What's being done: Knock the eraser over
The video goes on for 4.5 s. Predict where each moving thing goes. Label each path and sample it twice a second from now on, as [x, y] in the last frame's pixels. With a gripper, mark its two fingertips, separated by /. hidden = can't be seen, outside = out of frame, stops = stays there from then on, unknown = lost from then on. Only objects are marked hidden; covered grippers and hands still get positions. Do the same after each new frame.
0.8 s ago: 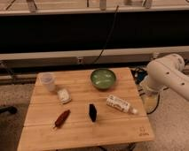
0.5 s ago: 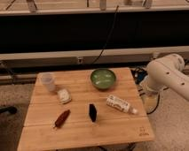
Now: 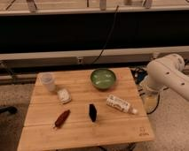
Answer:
robot's right gripper: [146, 109]/[140, 88] [146, 109]/[140, 88] [144, 111]/[138, 89] [131, 118]/[124, 96] [120, 123]/[112, 101] [115, 125]/[107, 103] [110, 121]/[106, 110] [100, 115]/[99, 113] [97, 112]/[97, 111] [94, 111]/[93, 110]

